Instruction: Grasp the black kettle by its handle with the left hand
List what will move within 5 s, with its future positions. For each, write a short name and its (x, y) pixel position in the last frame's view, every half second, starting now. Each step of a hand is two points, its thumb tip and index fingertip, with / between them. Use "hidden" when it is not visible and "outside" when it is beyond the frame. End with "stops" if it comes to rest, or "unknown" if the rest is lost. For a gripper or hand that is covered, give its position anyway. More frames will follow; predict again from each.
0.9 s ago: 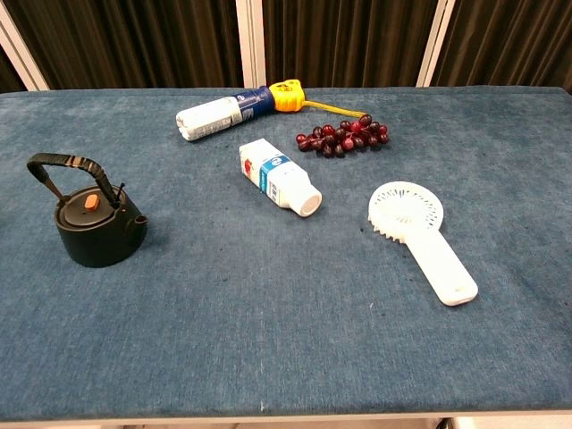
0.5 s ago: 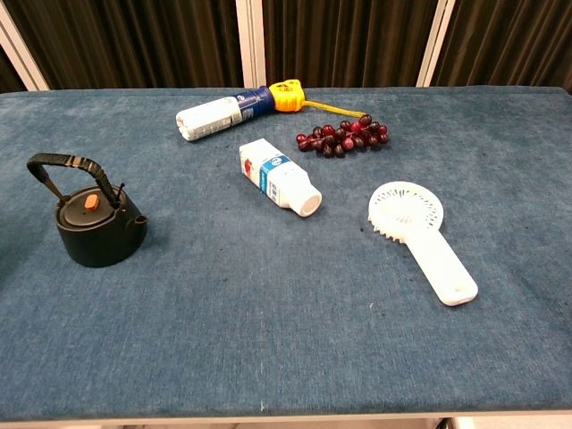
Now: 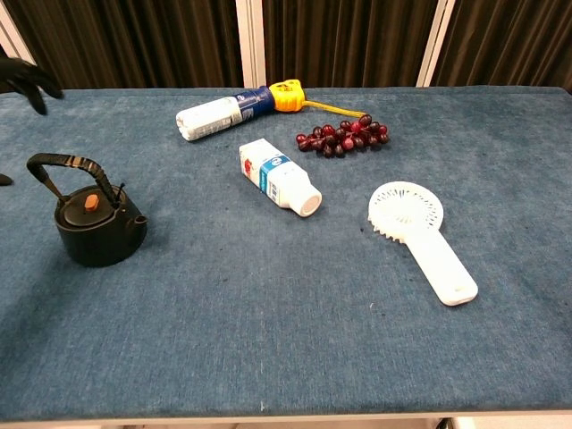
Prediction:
black kettle: (95, 217) (95, 217) (95, 217) (95, 217) (95, 218) (94, 220) (80, 210) (65, 187) (55, 189) (51, 182) (49, 178)
left robot hand: (10, 181)/(43, 112) (73, 210)/(94, 156) (79, 223)/(83, 181) (77, 232)/(62, 195) (85, 244)/(55, 205) (112, 199)/(45, 195) (116, 137)/(34, 170) (103, 142)/(30, 143) (88, 145)/(20, 140) (85, 140)/(17, 132) (83, 138)/(16, 128)

